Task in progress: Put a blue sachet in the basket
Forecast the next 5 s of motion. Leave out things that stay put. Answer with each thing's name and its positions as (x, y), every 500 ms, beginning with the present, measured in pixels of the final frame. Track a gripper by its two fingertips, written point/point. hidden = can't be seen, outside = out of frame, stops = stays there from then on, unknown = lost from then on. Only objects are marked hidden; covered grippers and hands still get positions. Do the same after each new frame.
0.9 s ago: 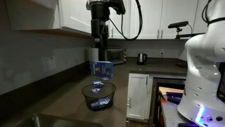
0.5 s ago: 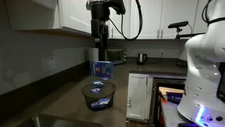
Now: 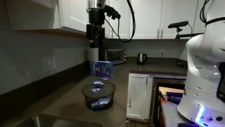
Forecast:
gripper: (101, 47)/(93, 48) (104, 49)/(95, 51) (113, 50)/(103, 52) (116, 52)/(106, 54) (119, 59)/(109, 61) (118, 68)/(108, 68) (108, 76)/(98, 77) (103, 76)/(95, 80) (104, 79)/(95, 83) (106, 82)/(98, 86) (104, 84)/(97, 86)

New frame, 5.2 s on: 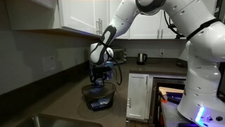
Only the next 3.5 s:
blue sachet: (99, 84) (99, 84) (98, 84) (100, 81) (103, 76) (104, 73) (104, 84) (103, 101)
gripper: (103, 84)/(95, 86) (102, 85)/(94, 86) (99, 86)/(96, 86) (99, 82)/(99, 82) (104, 78)/(104, 78) (104, 75)/(104, 75) (105, 77)/(105, 77) (110, 77)/(103, 77)

